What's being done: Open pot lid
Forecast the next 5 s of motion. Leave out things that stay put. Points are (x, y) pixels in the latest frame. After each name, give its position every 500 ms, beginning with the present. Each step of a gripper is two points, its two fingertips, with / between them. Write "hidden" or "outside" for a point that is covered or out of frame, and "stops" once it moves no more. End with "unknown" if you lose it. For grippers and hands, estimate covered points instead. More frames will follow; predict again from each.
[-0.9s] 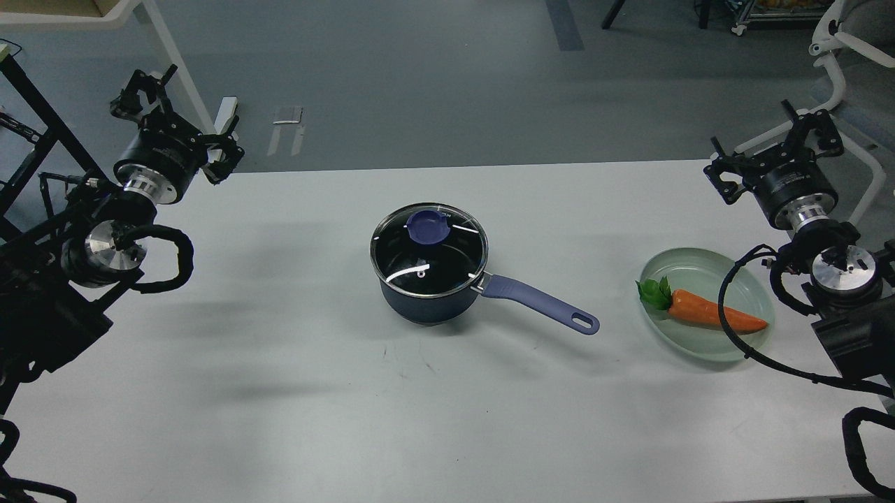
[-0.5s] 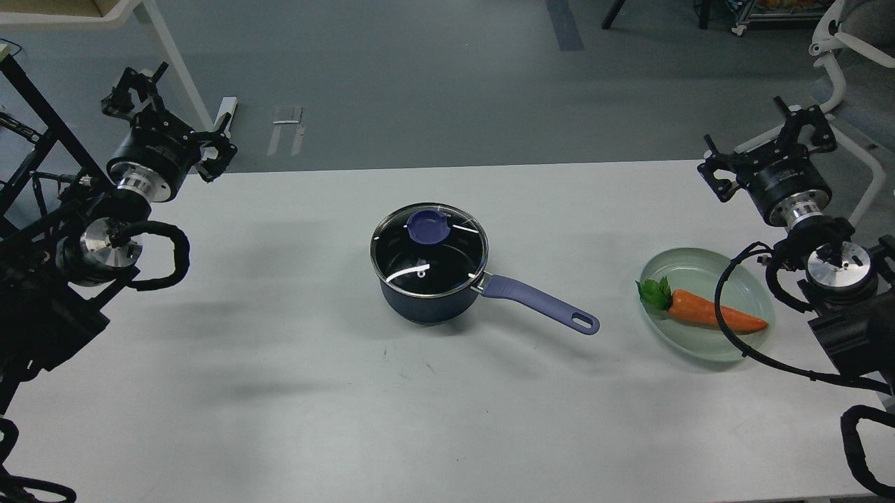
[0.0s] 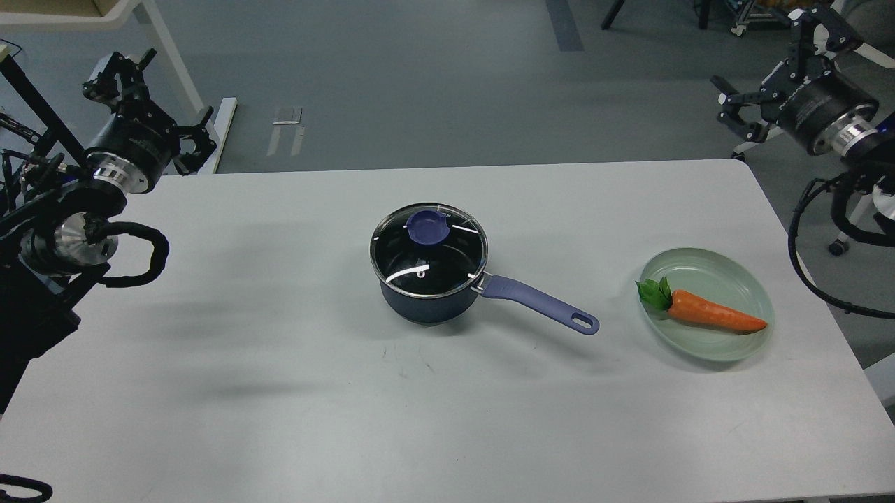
glass lid with blue knob: (429, 250) (429, 250) (429, 250) (430, 250) (431, 249) (432, 247) (436, 243) (437, 239) (438, 239) (438, 239) (419, 228)
robot's left gripper: (147, 53)/(200, 104) (147, 53)/(200, 105) (163, 44)/(211, 99) (174, 30)/(223, 86) (171, 29)/(221, 86) (183, 27)/(228, 85) (290, 11)/(305, 73) (448, 105)/(408, 106) (453, 220)/(417, 181) (464, 230)/(433, 193) (452, 236)/(433, 212)
robot's right gripper: (767, 10)/(716, 73) (654, 38)/(676, 83) (558, 250)/(602, 221) (541, 323)/(573, 286) (528, 314)/(548, 291) (522, 308)/(532, 296) (526, 306)/(535, 296) (525, 296)/(533, 287) stops

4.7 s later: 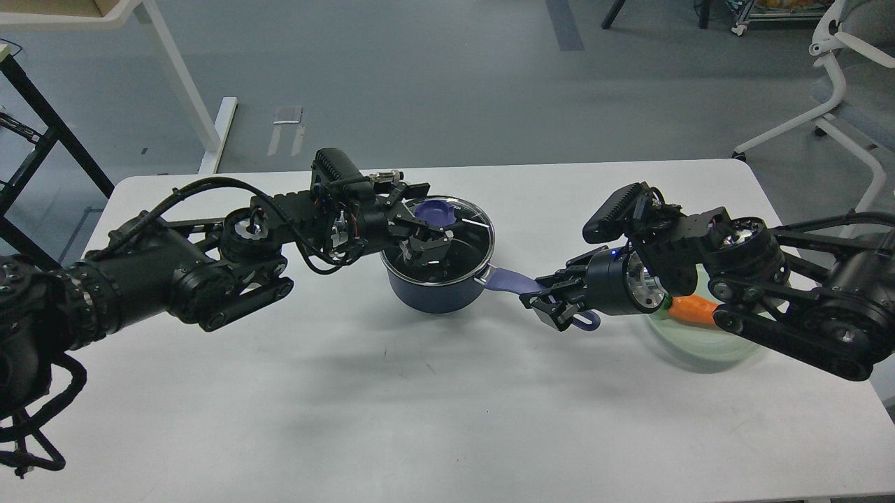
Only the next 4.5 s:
glass lid with blue knob: (438, 239) (405, 219) (364, 200) (275, 249) (208, 313) (204, 314) stops
robot's left gripper: (460, 225)/(429, 190) (453, 232)/(437, 213) (378, 187)/(362, 170) (231, 267)/(214, 253) (214, 309)/(182, 286) (212, 299)/(168, 272) (162, 119)/(127, 143) (225, 89)/(224, 138) (206, 66)/(238, 119) unknown
robot's right gripper: (525, 298)/(533, 289) (525, 296)/(533, 288) (529, 293)/(537, 284) (530, 292)/(538, 283) (529, 294)/(538, 283) (521, 296)/(549, 266) (501, 171)/(543, 159) (603, 37)/(612, 87) (706, 26)/(664, 87) unknown

